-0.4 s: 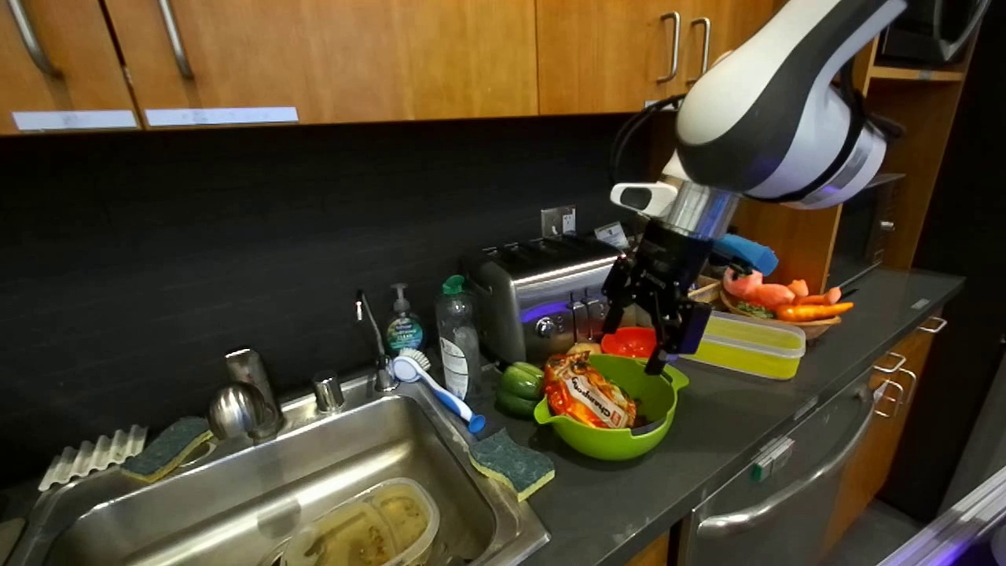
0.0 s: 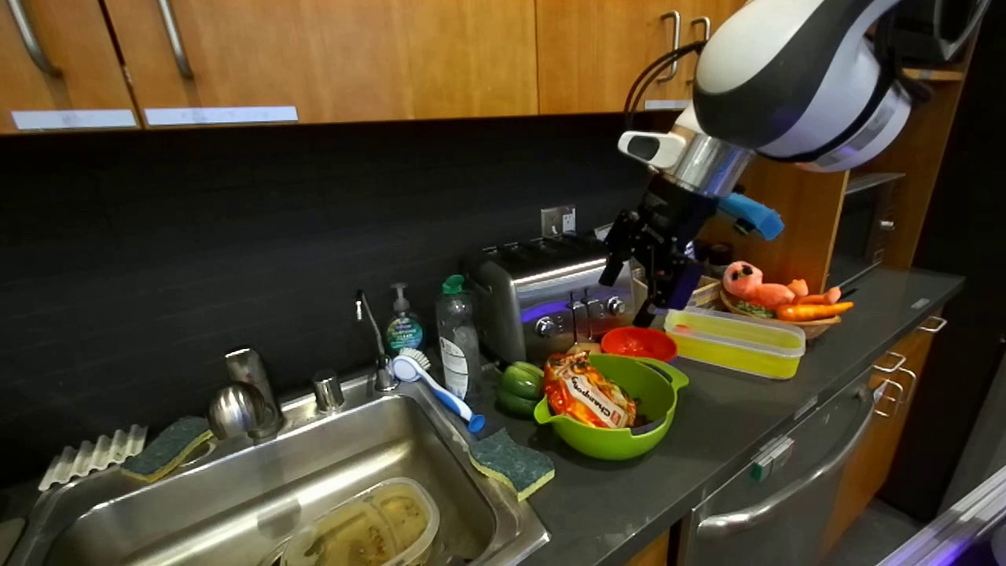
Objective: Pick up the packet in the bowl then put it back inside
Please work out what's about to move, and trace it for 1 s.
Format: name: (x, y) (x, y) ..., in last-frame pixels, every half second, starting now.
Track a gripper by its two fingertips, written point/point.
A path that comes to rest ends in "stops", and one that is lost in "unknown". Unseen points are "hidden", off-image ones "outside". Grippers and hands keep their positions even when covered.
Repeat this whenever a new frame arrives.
gripper: (605, 289)/(639, 327) (641, 272)/(664, 308) (694, 280)/(718, 313)

